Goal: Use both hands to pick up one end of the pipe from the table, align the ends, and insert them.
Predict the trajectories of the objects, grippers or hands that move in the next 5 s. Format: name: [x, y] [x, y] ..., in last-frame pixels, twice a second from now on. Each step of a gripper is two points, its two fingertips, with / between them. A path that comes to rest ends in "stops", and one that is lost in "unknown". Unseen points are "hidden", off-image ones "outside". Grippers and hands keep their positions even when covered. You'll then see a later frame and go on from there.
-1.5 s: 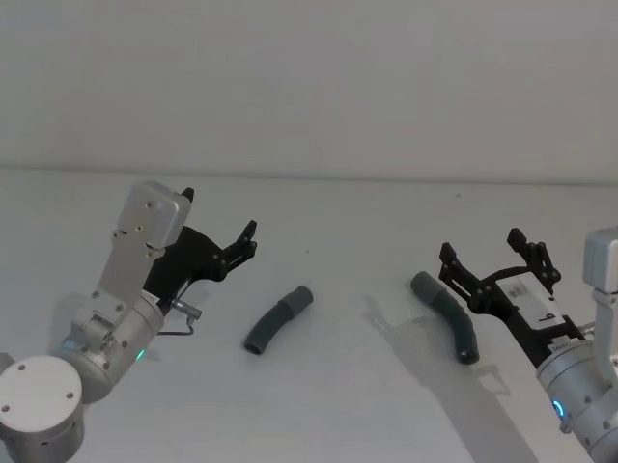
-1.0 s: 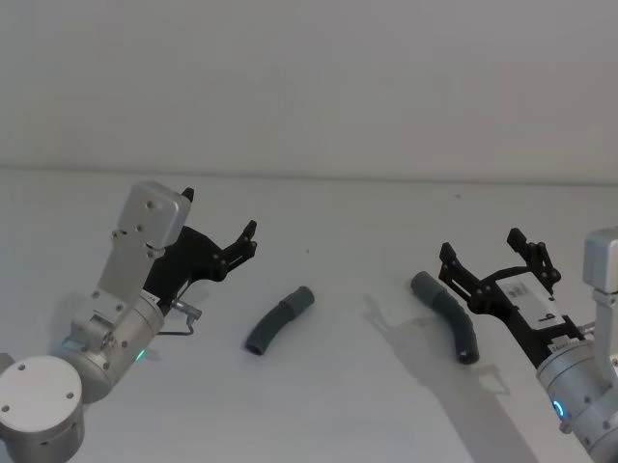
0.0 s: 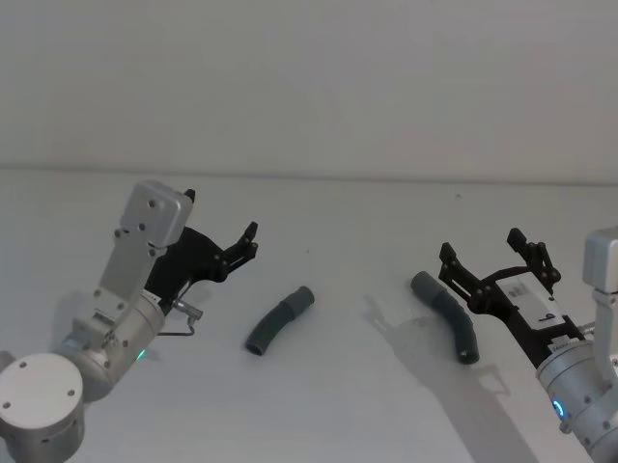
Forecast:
gray hose with white connector: [280, 316] [280, 316] [280, 316] [280, 316] [280, 316] [280, 315] [280, 312] [280, 312] [279, 310] [277, 309] [270, 305]
left gripper: [191, 191]/[254, 224] [212, 210]/[270, 245] [233, 230]/[287, 266] [245, 247]/[294, 285] [247, 256]/[292, 296] [250, 260]/[294, 299] [253, 262]/[298, 300] [257, 266]/[301, 304] [260, 269]/[303, 307] [266, 276]/[301, 307] [274, 286]/[293, 304]

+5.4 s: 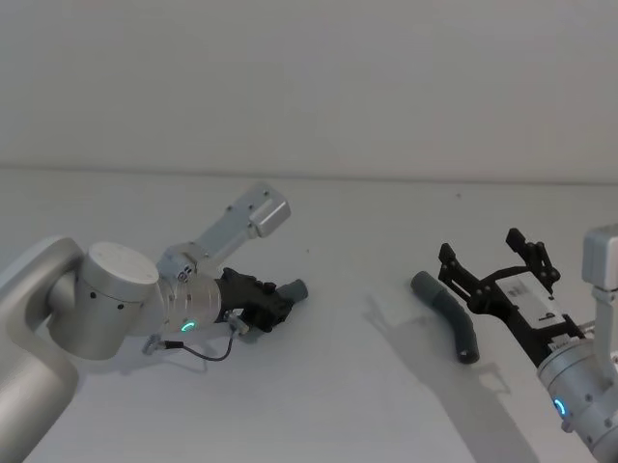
right gripper: [445, 245]/[513, 231] [439, 267]/[502, 246] [434, 284]/[492, 259] [430, 295]/[483, 266] [427, 299]/[475, 269] [421, 303]/[468, 275] [420, 308]/[467, 281] [418, 314]/[466, 286] [420, 314]/[461, 289] [423, 312]/[456, 290] [435, 309]/[448, 295]

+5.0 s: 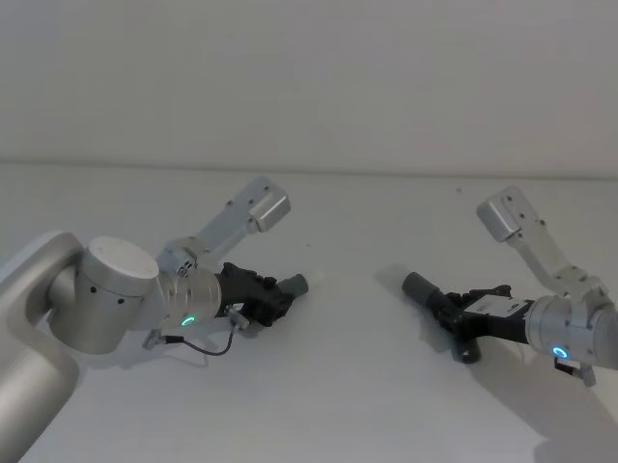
gray hose with white connector: [269, 300] [269, 300] [280, 277] [283, 258] [277, 251] [278, 256] [285, 266] [290, 271] [294, 273] [297, 273] [301, 272]
gray corrugated hose: [448, 313] [448, 313] [448, 287] [452, 266] [456, 266] [453, 279] [447, 289] [445, 293] [444, 293] [444, 292] [442, 288]
left gripper: [275, 281]/[293, 297] [275, 281]/[293, 297] [286, 258]/[304, 275] [290, 238]/[306, 259] [286, 231]/[300, 254] [289, 236]/[300, 261] [298, 244]/[308, 271] [303, 249]/[313, 277] [307, 252]/[317, 280] [311, 252]/[320, 280] [315, 252]/[324, 280]
right gripper: [435, 309]/[448, 295] [435, 309]/[448, 295] [433, 283]/[448, 269] [435, 263]/[450, 246] [441, 265]/[452, 245] [439, 281]/[447, 258] [433, 293]/[439, 268] [430, 297]/[436, 272] [430, 298]/[435, 273] [428, 297]/[433, 272] [426, 293]/[431, 268]

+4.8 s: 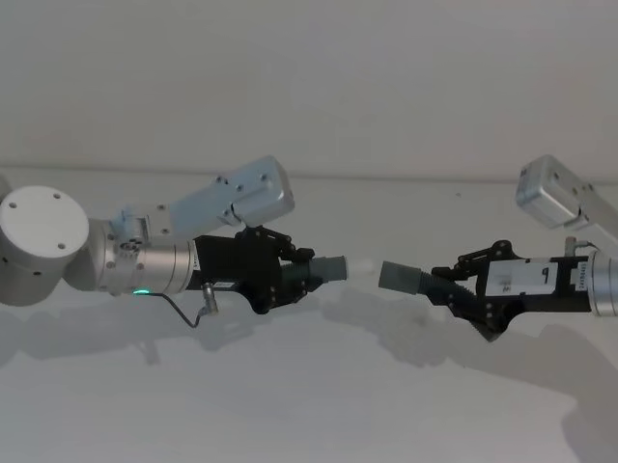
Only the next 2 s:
gray corrugated hose: [443, 291] [439, 284] [436, 276] [433, 277] [430, 278]
right gripper: [428, 296]/[433, 271] [423, 288]/[428, 263] [419, 280]/[424, 256] [414, 281]/[419, 257] [408, 282]/[413, 258]

